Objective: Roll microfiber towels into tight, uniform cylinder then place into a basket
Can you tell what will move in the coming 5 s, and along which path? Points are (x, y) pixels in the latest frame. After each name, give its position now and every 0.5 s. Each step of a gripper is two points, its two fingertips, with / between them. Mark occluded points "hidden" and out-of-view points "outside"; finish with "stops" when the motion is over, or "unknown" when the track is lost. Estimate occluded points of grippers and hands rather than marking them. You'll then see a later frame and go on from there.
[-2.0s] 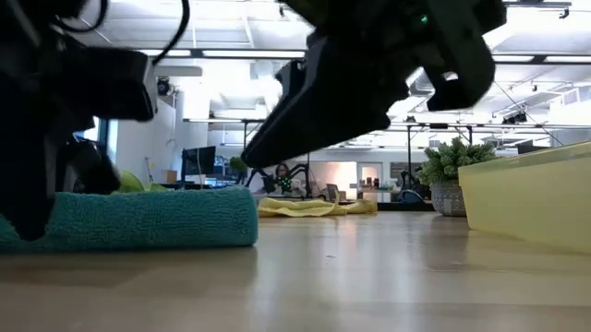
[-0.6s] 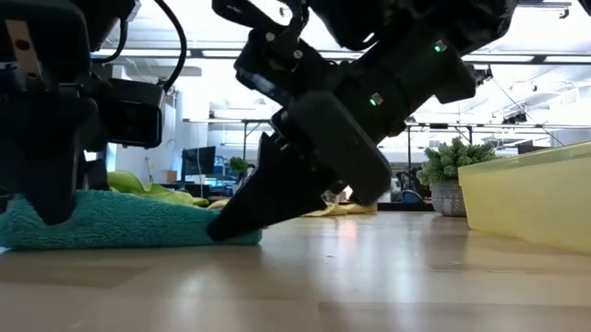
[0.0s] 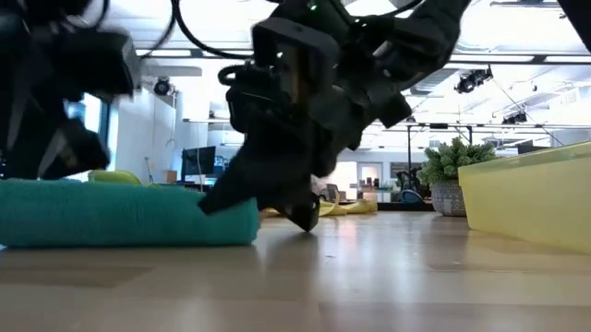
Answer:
teal microfiber towel: (126, 214) (130, 212) (136, 219) (137, 218) (137, 218) (134, 218) (131, 218) (137, 213) (151, 207) (159, 212) (169, 219)
robot's left gripper: (16, 147)/outside (76, 107)/(35, 79) (89, 179)/(43, 166) (75, 209)/(33, 199) (73, 210)/(34, 198) (71, 210)/(31, 196) (58, 206)/(15, 184) (66, 135)/(12, 97) (122, 128)/(82, 115) (117, 186)/(81, 190) (113, 219)/(80, 227)
robot's right gripper: (216, 230)/(216, 231) (221, 229)/(222, 230) (224, 243)/(224, 243) (222, 169)/(226, 185) (195, 167)/(196, 164) (203, 234)/(205, 218) (215, 256)/(217, 249) (212, 251)/(212, 251) (221, 224)/(221, 225) (226, 243)/(227, 244) (230, 200)/(239, 216)

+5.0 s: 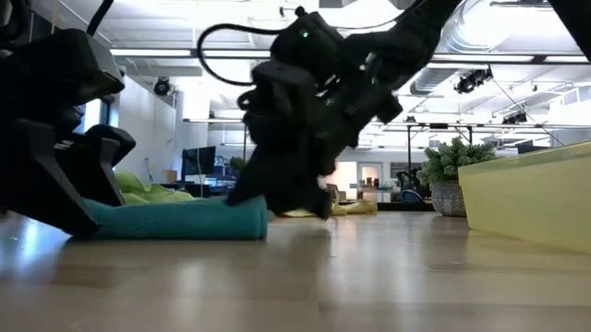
teal microfiber towel: (169, 219) (167, 219) (165, 219) (165, 214) (167, 204) (181, 211) (187, 215) (187, 212) (185, 216) (177, 214) (190, 207)
robot's left gripper: (113, 219)/(80, 227) (109, 222)/(83, 224) (111, 222)/(88, 221) (96, 200)/(68, 180) (133, 128)/(101, 109) (144, 181)/(117, 187) (135, 221)/(115, 224) (131, 224)/(124, 218) (130, 224)/(127, 216) (107, 194)/(97, 172) (126, 146)/(106, 127)
robot's right gripper: (230, 200)/(239, 216) (212, 169)/(214, 165) (212, 244)/(219, 226) (225, 254)/(228, 251) (229, 254)/(230, 255) (234, 247)/(235, 249) (228, 198)/(230, 210) (222, 158)/(219, 154) (233, 224)/(233, 211) (238, 244)/(240, 242) (250, 235)/(250, 235)

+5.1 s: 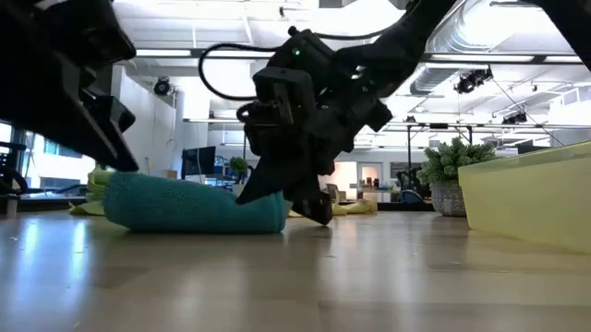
teal microfiber towel: (193, 205) (201, 210) (205, 210) (208, 210) (210, 210) (210, 209) (210, 208) (214, 208) (217, 208) (222, 208) (232, 209)
robot's left gripper: (132, 152)/(110, 141) (158, 201)/(141, 208) (149, 225)/(142, 223) (151, 226)/(151, 218) (149, 226)/(149, 214) (154, 211)/(151, 199) (155, 139)/(139, 124) (185, 156)/(174, 157) (174, 215)/(165, 221) stops
robot's right gripper: (252, 229)/(253, 230) (254, 228)/(255, 230) (251, 138)/(246, 156) (253, 181)/(242, 169) (252, 210)/(250, 191) (270, 245)/(268, 235) (271, 249)/(271, 248) (271, 237)/(271, 238) (260, 219)/(264, 227) (229, 147)/(229, 151) (216, 215)/(221, 205)

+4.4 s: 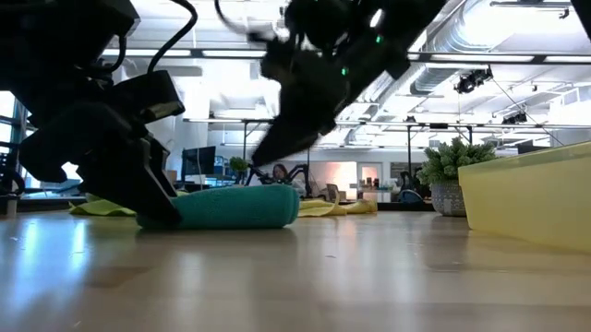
teal microfiber towel: (220, 208) (230, 209) (239, 209) (249, 209) (400, 126) (543, 104) hidden hidden hidden hidden hidden
yellow plastic basket: (530, 196) (530, 196) (530, 196) (530, 196) (530, 196) (530, 196) (529, 196) (522, 196) (513, 196) (508, 196) (508, 196)
robot's left gripper: (172, 217)/(164, 221) (172, 217)/(165, 220) (171, 208)/(163, 209) (128, 206)/(116, 201) (130, 203)/(122, 198) (147, 192)/(143, 185) (154, 185)/(150, 177) (154, 186)/(149, 178) (154, 185)/(150, 177) (154, 186)/(150, 178) (163, 186)/(162, 179)
robot's right gripper: (247, 154)/(248, 161) (213, 203)/(219, 194) (229, 240)/(234, 233) (267, 226)/(267, 226) (410, 116)/(410, 116) (557, 101)/(557, 101) outside/(589, 221) (551, 191)/(550, 191) (507, 194)/(507, 194) (507, 205)/(501, 204) (535, 182)/(515, 184)

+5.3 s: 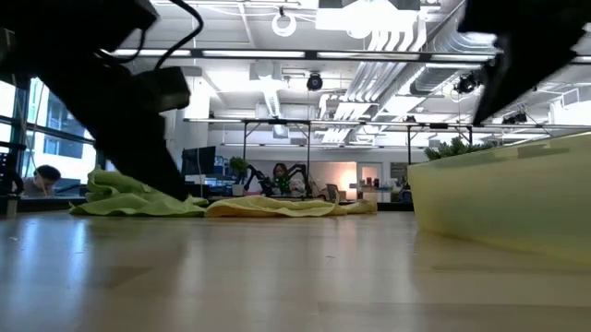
yellow microfiber towel: (290, 207) (290, 207) (290, 207) (277, 212) (228, 216) (200, 215) (200, 215) (200, 215) (201, 215) (201, 203) (194, 191)
robot's left gripper: (187, 183)/(190, 178) (243, 155)/(252, 153) (231, 203)/(240, 201) (194, 219)/(190, 215) (91, 208)/(72, 209) (138, 135)/(126, 122) (207, 133)/(201, 126) (234, 189)/(234, 194) (243, 173)/(243, 173) (220, 135)/(220, 135) (188, 75)/(188, 75)
robot's right gripper: (478, 116)/(470, 124) (407, 99)/(415, 109) (380, 90)/(392, 102) (344, 143)/(354, 151) (333, 147)/(329, 149) (296, 140)/(292, 140) (320, 198)/(311, 191) (333, 204)/(324, 198) (338, 204)/(328, 197) (346, 179)/(338, 176) (320, 140)/(316, 142)

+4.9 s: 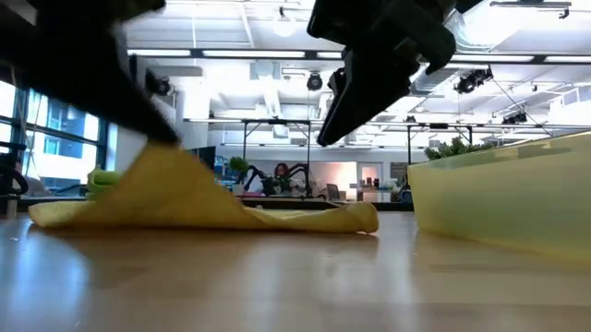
yellow microfiber towel: (192, 198) (201, 161) (199, 151) (195, 156) (194, 158) (198, 153) (206, 135) (219, 117) (225, 120) (208, 132) (216, 153)
robot's left gripper: (184, 112)/(184, 112) outside outside (181, 13)/(181, 13) (176, 17)/(176, 17) (172, 21)/(172, 21) outside outside outside (35, 12)/(35, 12) (38, 43)/(38, 43)
robot's right gripper: (324, 141)/(319, 143) (308, 30)/(302, 40) (328, 131)/(322, 139) (349, 148)/(339, 158) (357, 204)/(351, 203) (349, 161)/(348, 161) (341, 85)/(341, 85) (302, 61)/(302, 61) (308, 57)/(308, 57) (328, 73)/(328, 73) (373, 113)/(373, 113)

